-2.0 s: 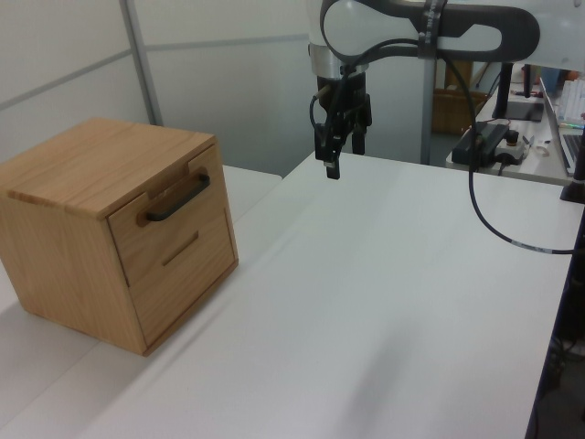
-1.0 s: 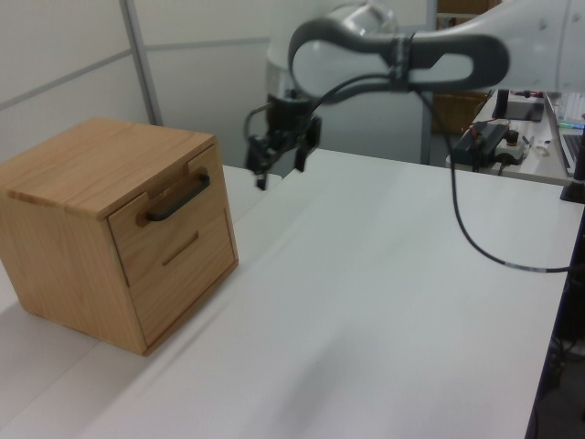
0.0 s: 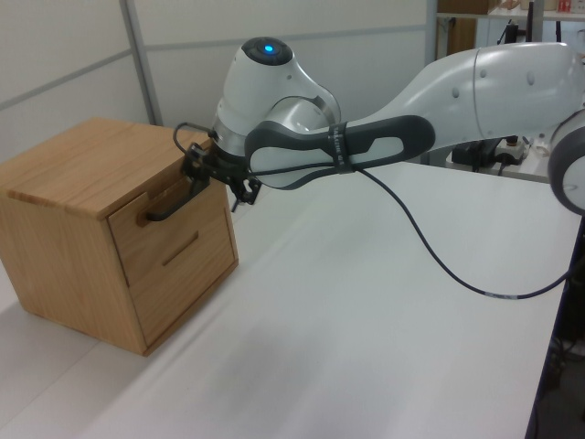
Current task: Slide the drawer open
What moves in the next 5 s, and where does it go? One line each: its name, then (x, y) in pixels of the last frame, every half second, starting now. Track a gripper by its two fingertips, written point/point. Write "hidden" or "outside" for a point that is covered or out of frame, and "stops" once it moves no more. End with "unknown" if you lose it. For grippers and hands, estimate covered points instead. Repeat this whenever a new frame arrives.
wooden drawer with black handle: (126, 209) (126, 209) (127, 209) (131, 210) (150, 215) (179, 222) (203, 228) (218, 231) (225, 233) stops
gripper: (232, 207)/(194, 189) (214, 204)/(184, 188) (200, 207)/(184, 198) (196, 205)/(188, 200) (220, 210)/(211, 206) (254, 216)/(244, 213) (288, 224)/(279, 222) (308, 228)/(298, 227) (317, 225)/(300, 224) (336, 204)/(291, 205) (350, 192)/(318, 216)

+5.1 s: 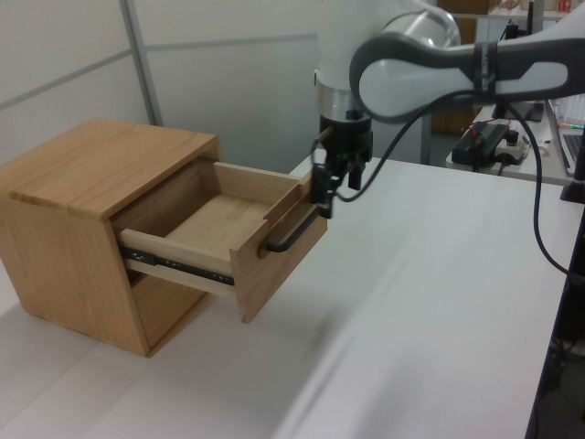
gripper: (355, 189)/(329, 215) (372, 183)/(355, 212) (373, 177)/(356, 206) (376, 168)/(358, 197) (383, 169)/(365, 198) (385, 165)/(366, 193) (384, 165)/(366, 193) (384, 165)/(366, 193) (384, 164)/(366, 192) (383, 160)/(364, 188) (382, 159)/(363, 187)

